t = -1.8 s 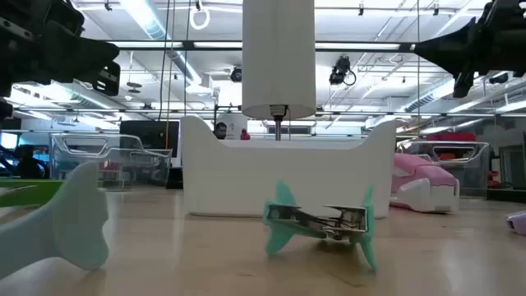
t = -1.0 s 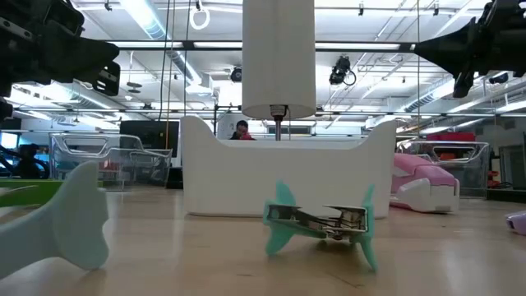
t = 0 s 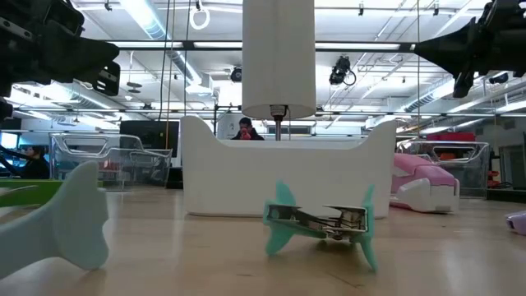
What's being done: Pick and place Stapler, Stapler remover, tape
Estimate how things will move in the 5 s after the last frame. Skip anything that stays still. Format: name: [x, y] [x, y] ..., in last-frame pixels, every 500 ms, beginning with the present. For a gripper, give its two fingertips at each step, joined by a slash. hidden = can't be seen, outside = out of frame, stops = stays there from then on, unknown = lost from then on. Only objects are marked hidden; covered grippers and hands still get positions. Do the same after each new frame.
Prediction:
robot's left gripper: [117, 52]/[114, 50] [117, 52]/[114, 50] [117, 52]/[114, 50] [126, 51]/[124, 49] stops
robot's right gripper: [415, 46]/[414, 49] [415, 46]/[414, 49] [415, 46]/[414, 49] [422, 26]/[421, 29] [424, 8]/[422, 12] [392, 43]/[391, 46] [420, 97]/[420, 98] [404, 128]/[409, 131] [393, 157]/[408, 161] [379, 158]/[397, 167] [385, 180]/[403, 183]

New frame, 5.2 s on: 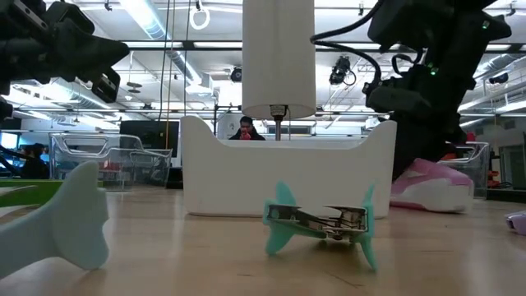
pink and white stapler: [422, 185] [418, 158] [415, 107] [423, 100] [417, 127] [412, 149] [410, 163] [407, 176] stops
robot's right gripper: [391, 185]/[405, 187] [393, 171]/[401, 172] [395, 91]/[403, 93] [407, 96]/[416, 96] [399, 132]/[408, 132] [397, 151]/[407, 150] [391, 161]/[401, 160] [386, 166]/[408, 164] [391, 161]/[413, 158] [388, 130]/[408, 133] [406, 98]/[422, 108]

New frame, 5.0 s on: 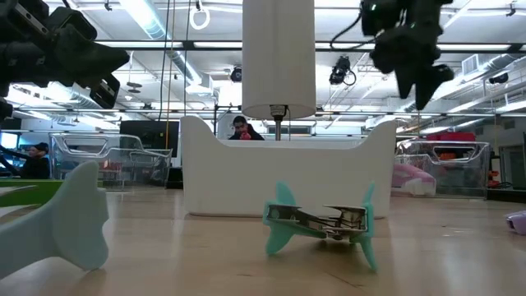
pink tape dispenser: hidden hidden hidden hidden hidden hidden [399, 52] [362, 33] [314, 8] [320, 6] [327, 3]
robot's left gripper: [127, 59]/[125, 57] [127, 61]/[125, 58] [127, 61]/[125, 58] [127, 60]/[125, 58] [127, 61]/[125, 59] [127, 63]/[125, 61] [125, 19]/[123, 16] [136, 11]/[134, 8] outside outside outside
robot's right gripper: [406, 98]/[422, 108] [494, 101]/[500, 118] outside outside outside outside [443, 107]/[442, 110] outside outside outside outside

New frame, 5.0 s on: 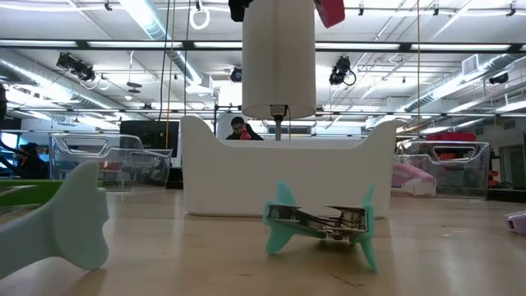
pink tape dispenser: [327, 3] [327, 3] [326, 2] [319, 2] [310, 1] [300, 0] [298, 1] [298, 1] [286, 6] [267, 13] [203, 38]
robot's left gripper: outside outside outside outside outside outside outside outside outside outside [225, 19]/[227, 10]
robot's right gripper: outside outside outside outside outside outside outside outside outside outside outside/[313, 11]

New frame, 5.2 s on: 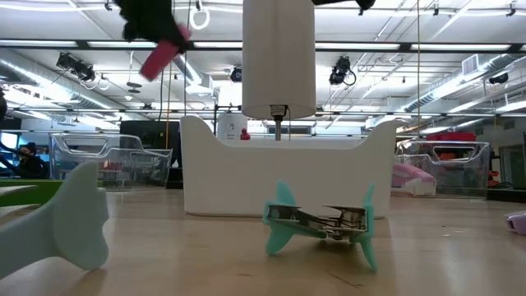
pink tape dispenser: [164, 53] [140, 86] [118, 119] [116, 152] [126, 181] stops
green tape dispenser: [37, 198] [37, 198] [37, 198] [37, 198] [37, 198] [37, 198] [37, 198] [38, 198] [44, 197] [49, 196] [49, 188]
robot's left gripper: [184, 54]/[188, 50] [142, 99]/[147, 99] [126, 126]/[131, 126] [132, 137]/[138, 137] [127, 138]/[143, 137] [127, 116]/[137, 108] [77, 121]/[84, 114] [30, 165]/[40, 159] [14, 187]/[28, 181] [28, 186]/[41, 178] [16, 206]/[21, 205]
robot's right gripper: outside/[314, 3] outside outside outside stops

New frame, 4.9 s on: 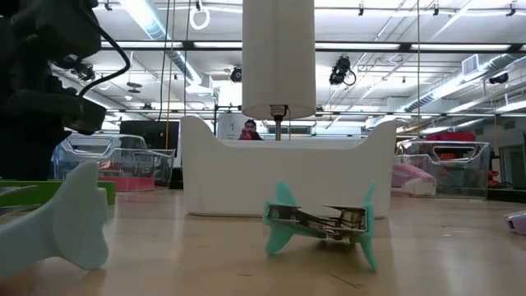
green tape dispenser: [49, 196] [49, 156] [70, 86] [95, 98] [120, 110] [135, 124] [132, 137] [127, 153] [122, 172] stops
robot's left gripper: [17, 207]/[26, 205] [38, 179]/[41, 176] [75, 97]/[77, 97] [104, 87]/[108, 88] [112, 114]/[118, 115] [116, 122]/[122, 124] [112, 132]/[118, 134] [109, 132]/[120, 137] [107, 130]/[125, 138] [124, 120]/[135, 118] [112, 86]/[122, 77]

